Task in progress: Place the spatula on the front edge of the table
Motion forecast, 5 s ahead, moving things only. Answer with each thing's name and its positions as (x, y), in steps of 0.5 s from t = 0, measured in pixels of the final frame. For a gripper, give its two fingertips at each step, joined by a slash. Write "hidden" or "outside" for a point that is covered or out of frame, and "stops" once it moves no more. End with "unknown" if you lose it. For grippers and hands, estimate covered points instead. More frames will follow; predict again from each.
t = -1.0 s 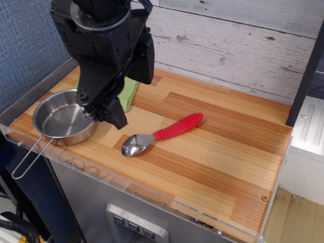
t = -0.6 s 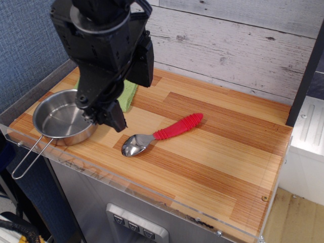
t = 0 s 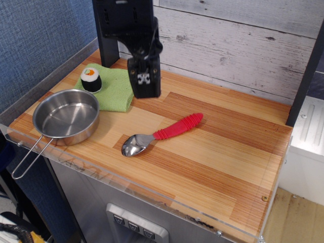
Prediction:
red-handled metal spoon: (161, 135) (161, 135) (161, 135) (161, 135) (162, 135) (161, 136) (158, 141) (154, 137) (150, 103) (186, 115) (221, 126)
black robot gripper: (147, 97)/(144, 83) (146, 95)/(129, 81) (160, 113)/(140, 95) (178, 121)/(156, 103) (185, 128)/(165, 109) (188, 135)/(171, 116) (184, 138)/(172, 124) (181, 133)/(172, 123) (181, 99)/(170, 89) (220, 113)/(208, 101) (259, 126)/(247, 113)

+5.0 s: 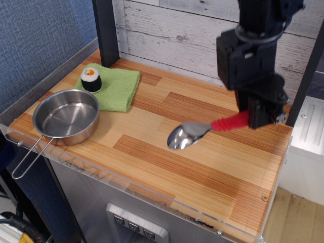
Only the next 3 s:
red-handled metal spoon: (221, 126) (209, 143) (197, 159) (193, 172) (194, 176) stops
black robot gripper: (259, 126)/(247, 113) (246, 144)/(235, 131) (233, 162)/(223, 150) (226, 176)/(217, 162) (230, 179)/(218, 161) (234, 183)/(219, 157) (234, 183)/(218, 156)

